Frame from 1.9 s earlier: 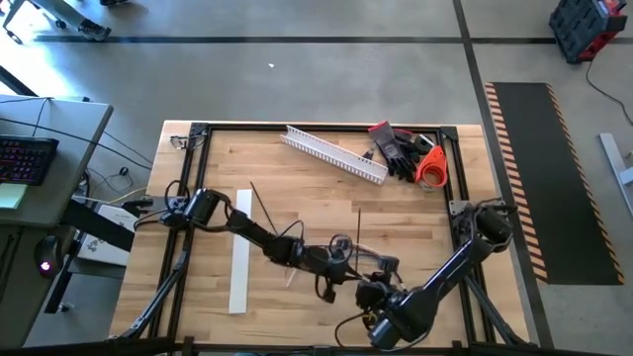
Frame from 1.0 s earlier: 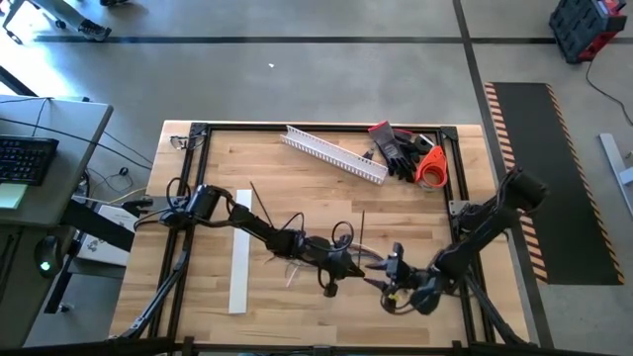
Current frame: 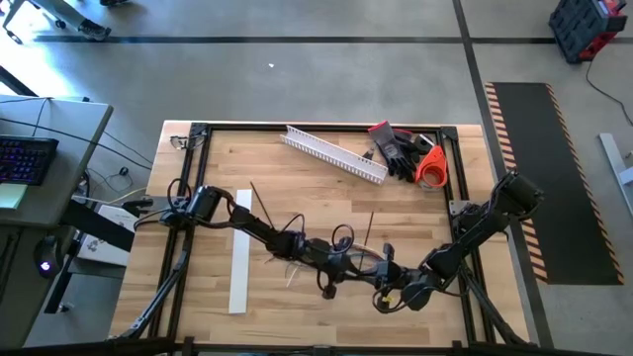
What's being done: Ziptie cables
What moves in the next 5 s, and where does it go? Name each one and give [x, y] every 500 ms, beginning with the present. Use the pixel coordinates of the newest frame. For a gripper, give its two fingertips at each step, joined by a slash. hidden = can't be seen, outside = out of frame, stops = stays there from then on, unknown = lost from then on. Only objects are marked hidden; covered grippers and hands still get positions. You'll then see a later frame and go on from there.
robot's right gripper: [356, 275]/[356, 275] [357, 276]/[357, 276] [361, 279]/[361, 278] [360, 285]/[362, 272] [363, 280]/[363, 275] [364, 284]/[364, 277] [360, 282]/[360, 277] [359, 277]/[359, 277] [359, 277]/[359, 277] [359, 277]/[360, 273] [377, 234]/[387, 224]

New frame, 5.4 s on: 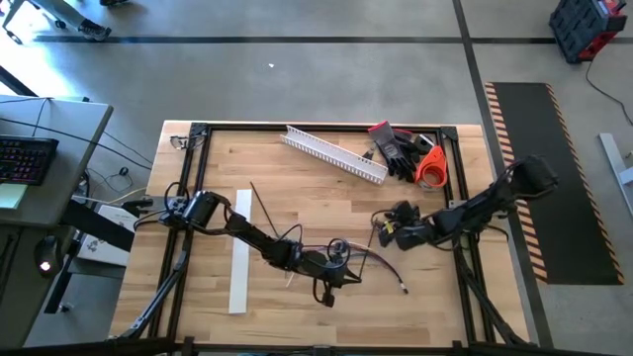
robot's right gripper: [374, 222]/[383, 215] [370, 226]/[376, 219] [369, 231]/[373, 224] [366, 227]/[373, 219] [366, 230]/[371, 223] [366, 227]/[371, 220] [367, 225]/[372, 219] [364, 228]/[369, 222] [366, 239]/[370, 232] [370, 240]/[372, 237] [373, 236]/[373, 236]

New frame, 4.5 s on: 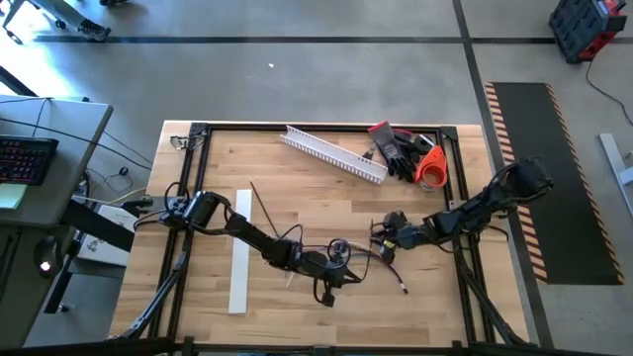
black zip tie: [370, 252] [372, 254] [367, 266] [368, 273] [366, 275] stops
bundle of multicolored cables: [340, 252] [340, 252] [339, 257] [338, 261] [337, 264] [336, 267] stops
robot's right gripper: [370, 240]/[372, 237] [373, 236]/[373, 236] [364, 253]/[364, 253] [366, 261]/[366, 261] [360, 264]/[360, 264] [364, 265]/[364, 265] [366, 268]/[366, 268] [368, 263]/[368, 263] stops

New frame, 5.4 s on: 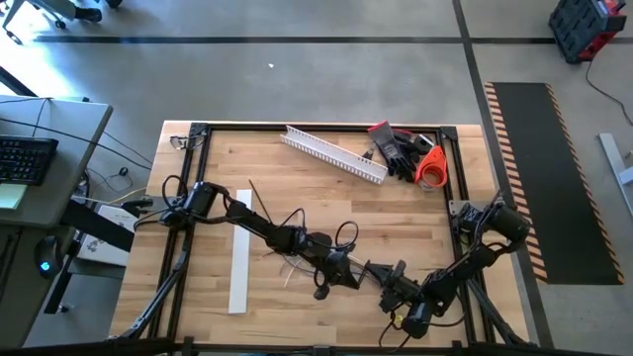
robot's right gripper: [366, 263]/[366, 263] [364, 267]/[364, 267] [364, 269]/[364, 269] [367, 267]/[367, 267] [367, 268]/[367, 268] [368, 266]/[368, 266] [369, 268]/[369, 268] [367, 268]/[367, 268] [365, 271]/[365, 271] [357, 279]/[357, 279] [358, 277]/[358, 277]

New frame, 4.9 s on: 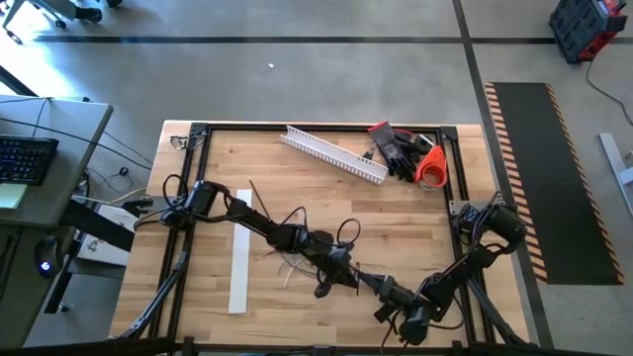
robot's left gripper: [358, 286]/[358, 286] [357, 284]/[357, 284] [358, 282]/[358, 282] [352, 284]/[352, 284] [344, 289]/[343, 290] [346, 292]/[336, 295] [355, 293]/[346, 294] [355, 291]/[354, 292] [363, 284]/[363, 284] [371, 288]/[370, 288] [371, 288]/[371, 288]
robot's right gripper: [358, 275]/[358, 275] [355, 282]/[355, 282] [355, 289]/[355, 289] [362, 296]/[362, 290] [357, 316]/[359, 302] [367, 325]/[372, 311] [368, 331]/[374, 318] [363, 326]/[369, 313] [370, 312]/[374, 303] [381, 302]/[384, 296] [372, 300]/[377, 292]

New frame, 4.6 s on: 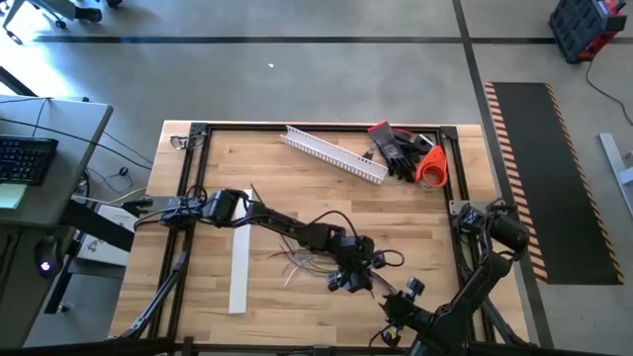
robot's right gripper: [379, 302]/[382, 297] [373, 296]/[378, 288] [372, 290]/[374, 285] [383, 297]/[383, 297] [375, 299]/[378, 293] [371, 291]/[374, 286] [375, 289]/[375, 289] [383, 292]/[384, 292] [372, 291]/[375, 284] [371, 286]/[371, 286] [377, 292]/[377, 292]

